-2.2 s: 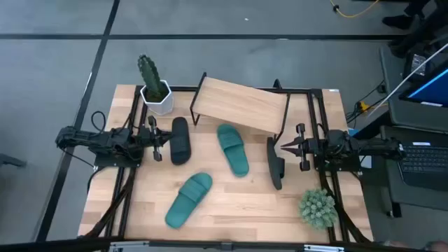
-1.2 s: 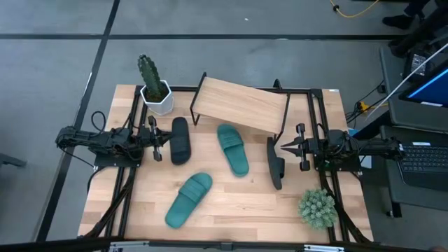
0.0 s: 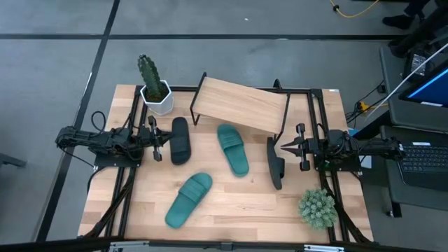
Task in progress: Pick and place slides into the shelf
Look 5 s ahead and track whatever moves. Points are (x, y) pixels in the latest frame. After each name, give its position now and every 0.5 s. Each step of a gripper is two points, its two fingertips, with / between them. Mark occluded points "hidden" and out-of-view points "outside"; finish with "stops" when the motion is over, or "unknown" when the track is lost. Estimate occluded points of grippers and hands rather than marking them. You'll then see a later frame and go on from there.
robot's left gripper: (177, 134)/(177, 134) (177, 134)/(177, 134) (177, 134)/(177, 134) (177, 134)/(177, 134) (177, 134)/(177, 134) (177, 134)/(177, 134) (177, 134)/(177, 134) (177, 134)/(177, 134) (177, 134)/(177, 134) (177, 134)/(177, 134) (177, 143)/(177, 143)

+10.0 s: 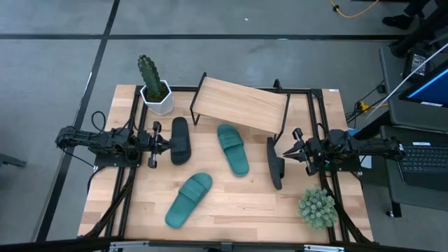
robot's left gripper: (177, 145)/(177, 145) (177, 145)/(177, 145) (177, 145)/(177, 145) (177, 145)/(177, 145) (177, 145)/(177, 145) (174, 140)/(174, 140) (179, 136)/(179, 136) (188, 150)/(188, 150) (189, 157)/(189, 157) stops
robot's right gripper: (284, 156)/(283, 154) (286, 154)/(285, 152) (286, 154)/(285, 152) (285, 154)/(285, 153) (285, 154)/(285, 153) (285, 145)/(285, 145) (287, 139)/(287, 139) (280, 147)/(280, 147) (278, 158)/(278, 158) (282, 169)/(282, 169) (288, 173)/(288, 173)

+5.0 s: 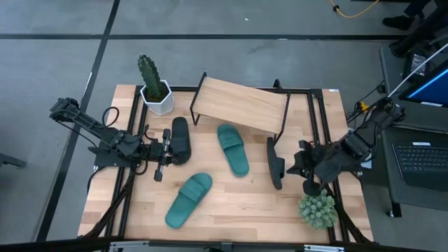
black slide sandal: (275, 163) (275, 163) (275, 163) (275, 163) (275, 163) (275, 163) (275, 163) (275, 163) (274, 163) (268, 164) (262, 165)
robot's right gripper: (288, 173)/(288, 173) (293, 190)/(293, 190) (289, 194)/(290, 194) (286, 190)/(287, 189) (289, 184)/(292, 178) (289, 180)/(293, 174) (285, 178)/(289, 173) (281, 174)/(286, 168) (281, 171)/(284, 168) (281, 169)/(281, 169) (275, 169)/(275, 169)

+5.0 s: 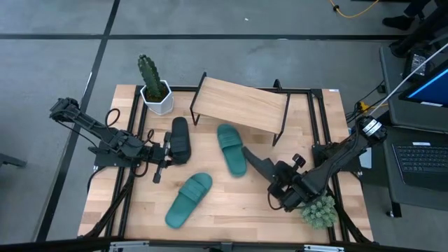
black slide sandal: (262, 165) (254, 161) (246, 142) (241, 115) (236, 106) (235, 101) (236, 100) (234, 102) (232, 105) (228, 110) (226, 114)
robot's right gripper: (275, 169)/(275, 169) (267, 163)/(268, 163) (261, 145)/(262, 145) (259, 116)/(259, 115) (252, 104)/(252, 103) (248, 101)/(248, 101) (248, 101)/(248, 101) (246, 107)/(246, 105) (244, 113)/(244, 110) (235, 114)/(235, 111) (232, 118)/(232, 115)

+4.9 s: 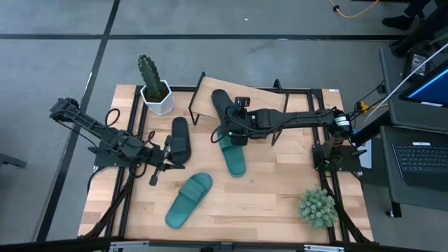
black slide sandal: (226, 113) (224, 115) (223, 114) (223, 113) (223, 112) (221, 109) (218, 104) (216, 99) (215, 94) stops
robot's right gripper: (233, 118)/(233, 115) (227, 122)/(227, 115) (225, 124)/(226, 117) (226, 123)/(226, 116) (226, 119)/(226, 119) (224, 110)/(224, 110) (218, 102)/(218, 101) (220, 93)/(220, 92) (217, 87)/(217, 87) (216, 91)/(216, 91) (214, 95)/(214, 95)

